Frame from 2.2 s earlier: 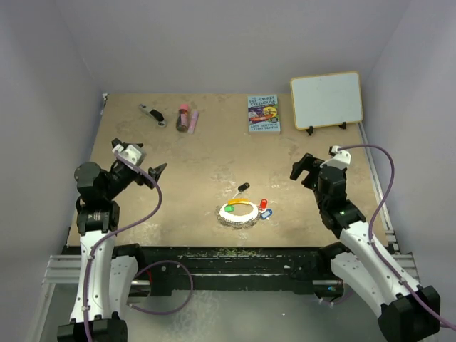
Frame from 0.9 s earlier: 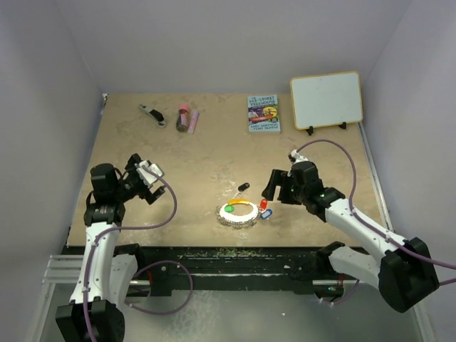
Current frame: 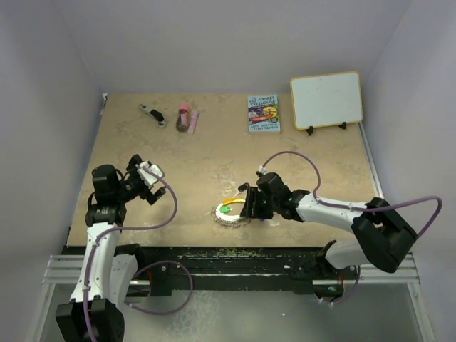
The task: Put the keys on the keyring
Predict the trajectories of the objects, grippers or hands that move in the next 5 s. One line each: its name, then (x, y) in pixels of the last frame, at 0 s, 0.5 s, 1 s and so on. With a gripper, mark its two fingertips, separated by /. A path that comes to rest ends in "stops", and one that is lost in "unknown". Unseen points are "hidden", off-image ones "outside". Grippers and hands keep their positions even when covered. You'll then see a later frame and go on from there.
robot's left gripper: (151, 164)/(167, 185) (152, 165)/(167, 186) (152, 165)/(168, 186) (153, 166)/(168, 187) (154, 167)/(169, 188) (157, 168)/(171, 190) stops
robot's right gripper: (241, 215)/(251, 216) (240, 204)/(252, 204) (231, 203)/(242, 203) (233, 208)/(244, 207) (236, 196)/(247, 194) (255, 205)/(261, 203) (254, 209)/(259, 207) (251, 211)/(257, 209) stops

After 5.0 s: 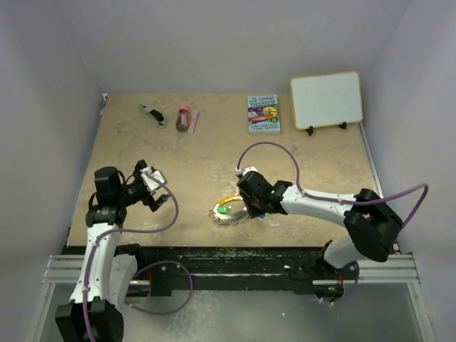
large metal keyring with yellow handle: (232, 209) (232, 209) (232, 209) (232, 207) (235, 201) (229, 196) (206, 199) (199, 201) (188, 205) (195, 208) (204, 212)
robot's left gripper: (158, 171)/(171, 193) (158, 171)/(171, 194) (158, 172)/(171, 194) (158, 172)/(171, 194) (159, 169)/(172, 191) (175, 156)/(187, 180) (176, 159)/(190, 183) (191, 174)/(198, 200) (198, 187)/(199, 210) (199, 189)/(198, 207) (200, 183)/(197, 213)
robot's right gripper: (251, 212)/(256, 209) (249, 210)/(253, 208) (250, 211)/(252, 209) (250, 209)/(252, 208) (251, 203)/(251, 203) (224, 185)/(224, 185) (204, 189)/(204, 189) (194, 190)/(194, 190) (192, 193)/(192, 193) (197, 197)/(197, 197) (202, 199)/(202, 199)

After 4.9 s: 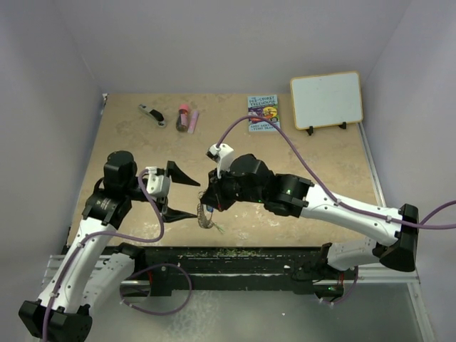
large metal keyring with yellow handle: (204, 212) (204, 212) (200, 221) (188, 223) (196, 220) (197, 216) (197, 216) (195, 217) (193, 223) (192, 221) (196, 220)
robot's left gripper: (200, 186)/(197, 215) (201, 194)/(198, 213) (204, 200)/(199, 219) stops
robot's right gripper: (202, 199)/(202, 199) (201, 201)/(201, 201) (201, 203)/(201, 203) (194, 204)/(194, 204) (199, 205)/(199, 205) (199, 205)/(199, 205) (203, 206)/(203, 206) (199, 205)/(199, 205) stops

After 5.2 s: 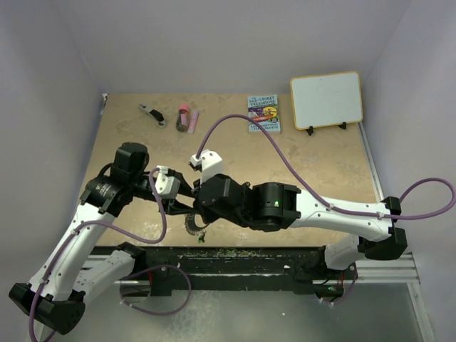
large metal keyring with yellow handle: (198, 220) (201, 212) (201, 210) (202, 212) (200, 217) (197, 223) stops
robot's left gripper: (203, 200)/(201, 211) (202, 207)/(201, 210) (204, 201)/(202, 209) (205, 202)/(202, 210) (203, 211)/(200, 218) (202, 213)/(200, 219) (202, 212)/(200, 217) (201, 212)/(200, 217) (200, 212)/(198, 216) (199, 215)/(197, 219) (199, 216)/(197, 219)
robot's right gripper: (196, 203)/(196, 203) (201, 204)/(201, 204) (200, 205)/(200, 205) (199, 206)/(199, 206) (198, 208)/(198, 208) (197, 210)/(197, 210) (197, 208)/(197, 208) (197, 208)/(197, 208) (195, 211)/(195, 211) (194, 216)/(194, 216) (194, 217)/(194, 217)

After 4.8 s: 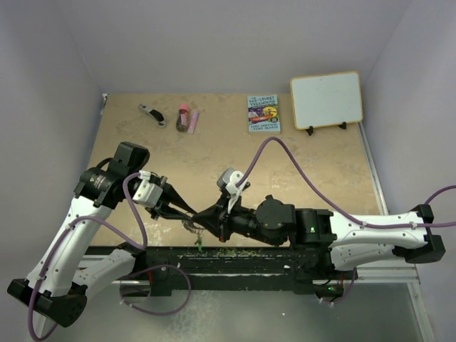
large metal keyring with yellow handle: (197, 223) (197, 218) (198, 215) (203, 213) (207, 212) (205, 207) (202, 203) (201, 201) (199, 199) (198, 196) (196, 193)
key with black tag: (242, 190) (242, 190) hidden hidden (242, 190) (242, 190) (242, 190) (242, 190) (242, 190) (238, 190) (229, 193)
robot's left gripper: (199, 215)/(197, 219) (198, 218)/(197, 218) (198, 215)/(198, 216) (202, 210)/(202, 210) (205, 208)/(205, 208) (204, 202)/(204, 202) (201, 197)/(201, 197) (199, 194)/(199, 194) (197, 191)/(197, 191) (196, 189)/(196, 189) (195, 186)/(195, 186)
robot's right gripper: (194, 217)/(194, 217) (194, 216)/(194, 216) (194, 212)/(194, 212) (201, 208)/(204, 205) (224, 195)/(231, 191) (252, 187)/(258, 186) (247, 183)/(249, 183) (239, 185)/(246, 182) (241, 186)/(247, 183) (243, 189)/(244, 188) (248, 178)/(248, 178)

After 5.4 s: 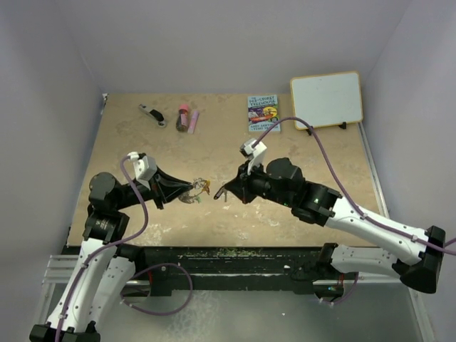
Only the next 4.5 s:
large metal keyring with yellow handle: (195, 191) (193, 192) (192, 192) (190, 191) (190, 191) (191, 191) (191, 192) (191, 193) (192, 198) (193, 202)
key with black tag: (221, 194) (201, 193) (195, 193) (193, 194) (194, 194) (194, 193) (195, 194) (196, 194) (197, 197) (198, 201)
robot's left gripper: (192, 184)/(192, 184) (190, 185)/(190, 185) (190, 184)/(190, 184) (190, 184)/(190, 185) (189, 184)/(189, 185) (190, 185)/(190, 185) (190, 185)/(190, 186) (190, 186)/(190, 186) (194, 187)/(194, 187) (195, 193)/(195, 193)
robot's right gripper: (226, 184)/(226, 184) (202, 191)/(202, 191) (195, 189)/(195, 189) (193, 189)/(193, 189) (195, 188)/(195, 188) (197, 188)/(197, 188) (198, 189)/(198, 189) (198, 189)/(203, 185) (192, 185)/(195, 182) (195, 191)/(197, 189)

